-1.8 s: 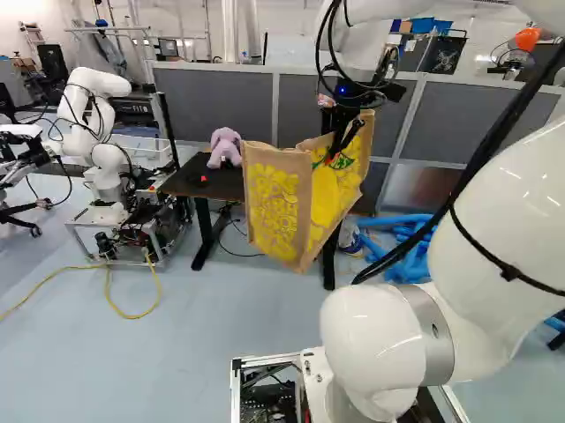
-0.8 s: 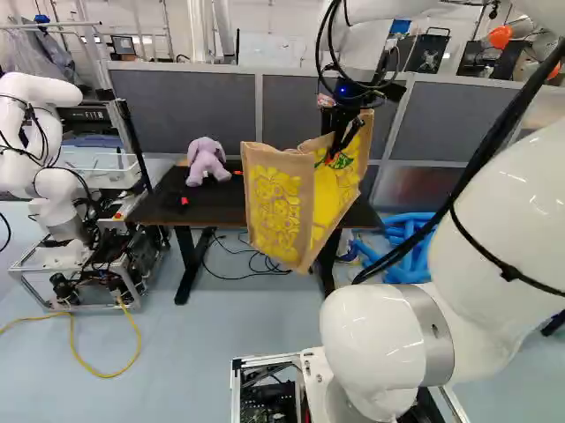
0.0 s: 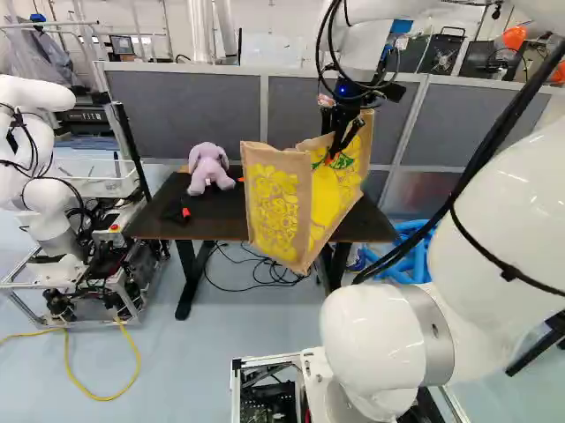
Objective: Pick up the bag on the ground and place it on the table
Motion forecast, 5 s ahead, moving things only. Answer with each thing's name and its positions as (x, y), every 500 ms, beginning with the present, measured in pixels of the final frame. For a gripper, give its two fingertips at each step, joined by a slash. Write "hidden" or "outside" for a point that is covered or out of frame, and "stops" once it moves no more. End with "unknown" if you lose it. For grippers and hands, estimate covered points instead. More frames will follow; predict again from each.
burlap tote bag with yellow lemon print: (305, 194) (305, 193) (306, 194) (308, 190) (311, 185) (311, 181) (307, 179) (298, 179) (292, 181) (290, 184) (290, 189)
robot's right gripper: (326, 166)/(328, 167) (326, 166)/(328, 167) (326, 166)/(328, 167) (326, 166)/(327, 167) (325, 166)/(327, 167) (325, 166)/(326, 167) (318, 161)/(318, 162) (305, 164)/(306, 165) (297, 168)/(297, 169) (295, 176)/(296, 177) (295, 177)/(296, 179)

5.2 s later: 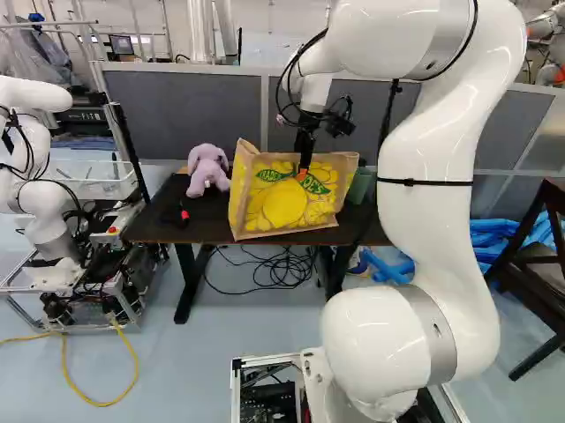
burlap tote bag with yellow lemon print: (290, 191) (290, 191) (290, 191) (290, 191) (290, 191) (290, 191) (290, 191) (289, 189) (286, 183) (284, 177) (282, 170)
robot's right gripper: (294, 174)/(297, 181) (293, 165)/(301, 181) (294, 159)/(302, 175) (295, 151)/(304, 166) (295, 139)/(305, 155) (295, 134)/(305, 149) stops

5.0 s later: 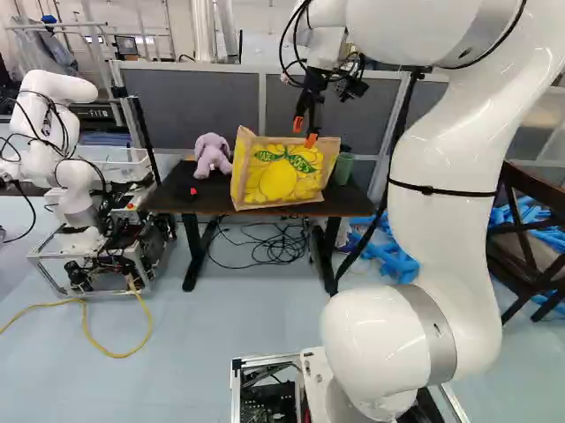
burlap tote bag with yellow lemon print: (282, 170) (280, 163) (279, 159) stops
robot's right gripper: (295, 134)/(305, 149) (295, 134)/(305, 149) (295, 134)/(305, 149) (295, 134)/(305, 149) (295, 134)/(306, 150) (295, 136)/(306, 155) (294, 140)/(308, 161) (293, 145)/(311, 169) (292, 152)/(315, 176) (291, 160)/(320, 181) (291, 169)/(323, 184)

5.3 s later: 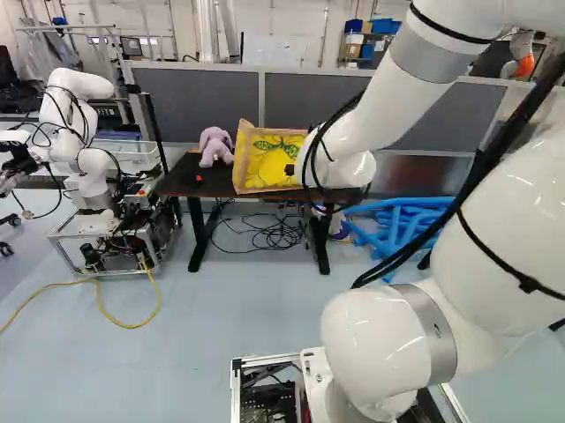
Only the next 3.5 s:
robot's right gripper: (291, 174)/(325, 185) (291, 182)/(328, 187) (292, 187)/(330, 188) stops

